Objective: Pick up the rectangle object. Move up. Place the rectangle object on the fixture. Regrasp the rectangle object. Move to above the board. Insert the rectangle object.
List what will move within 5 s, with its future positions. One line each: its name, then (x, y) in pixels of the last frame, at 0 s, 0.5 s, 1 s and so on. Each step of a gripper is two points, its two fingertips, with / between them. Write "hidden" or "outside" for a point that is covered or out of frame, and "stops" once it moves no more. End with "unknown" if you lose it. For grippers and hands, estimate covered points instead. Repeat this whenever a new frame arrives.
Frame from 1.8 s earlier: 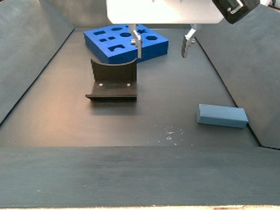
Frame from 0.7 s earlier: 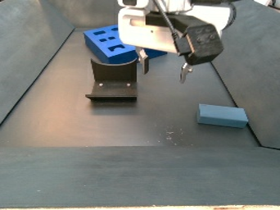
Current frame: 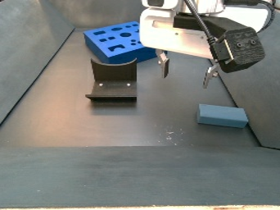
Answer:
white two-finger robot gripper: (165, 77)/(205, 88) (169, 69)/(209, 83) (173, 61)/(213, 78) (177, 53)/(213, 72) (182, 54)/(208, 76) (189, 57)/(205, 80) (201, 61)/(212, 86) (206, 71)/(213, 97) (210, 81)/(214, 108) (218, 94)/(222, 122) (223, 101)/(230, 129)

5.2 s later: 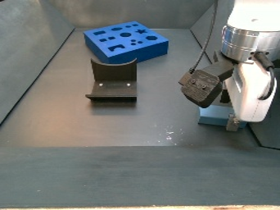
light blue rectangular block: (222, 116) (222, 116) (222, 116) (222, 115) (221, 114) (223, 113) (223, 111) (226, 103) (230, 93) (236, 81) (244, 66)
white two-finger robot gripper: (224, 103)/(231, 131) (224, 103)/(231, 131) (224, 104)/(231, 132) (224, 108)/(229, 128) (225, 111)/(228, 125) (227, 110)/(231, 125) (227, 108)/(230, 122) (229, 100)/(233, 114) (232, 90)/(236, 105) (238, 78)/(242, 94) (246, 63)/(252, 79)

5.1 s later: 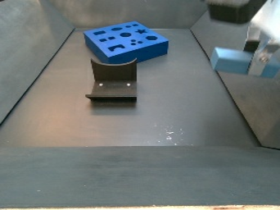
light blue rectangular block: (246, 62) (252, 43) (224, 35) (200, 31) (181, 29) (163, 29) (151, 29) (140, 29) (129, 29) (118, 29) (112, 40)
white two-finger robot gripper: (248, 60)/(254, 75) (256, 40)/(265, 55) (224, 33)/(237, 44) (198, 29)/(213, 38) (177, 27)/(194, 34) (158, 26)/(179, 33) (141, 26)/(164, 32) (127, 28)/(152, 31) (117, 28)/(142, 30) (106, 29)/(131, 30) (101, 38)/(125, 39)

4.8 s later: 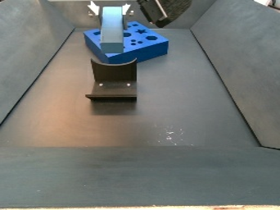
light blue rectangular block: (112, 29) (113, 56) (113, 69) (113, 72) (113, 75) stops
white two-finger robot gripper: (100, 29)/(125, 29) (102, 52)/(124, 53) (103, 64)/(123, 64) (103, 67)/(123, 67) (102, 65)/(124, 65) (97, 44)/(127, 41) (93, 23)/(130, 18) (91, 9)/(131, 4) (91, 10)/(131, 5) (91, 12)/(131, 5) (90, 13)/(132, 4)

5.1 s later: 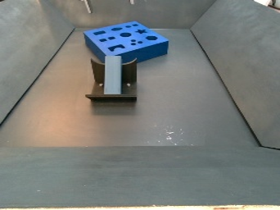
light blue rectangular block: (113, 75) (113, 75) (113, 75) (113, 75) (113, 75) (113, 75) (113, 75) (113, 75) (113, 75) (110, 73) (97, 57)
white two-finger robot gripper: (90, 13)/(132, 4) (89, 12)/(132, 4) (88, 11)/(132, 3) (87, 10)/(132, 3) (87, 8)/(131, 4) (87, 9)/(132, 6) (89, 18)/(133, 13) (93, 44)/(134, 40) (95, 63)/(133, 59) (96, 69)/(124, 66) outside

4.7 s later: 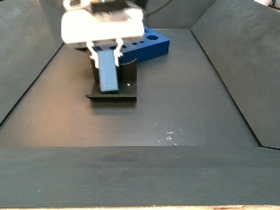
light blue rectangular block: (108, 71) (90, 48) (71, 24) (57, 5) hidden hidden hidden (149, 1) (155, 2) stops

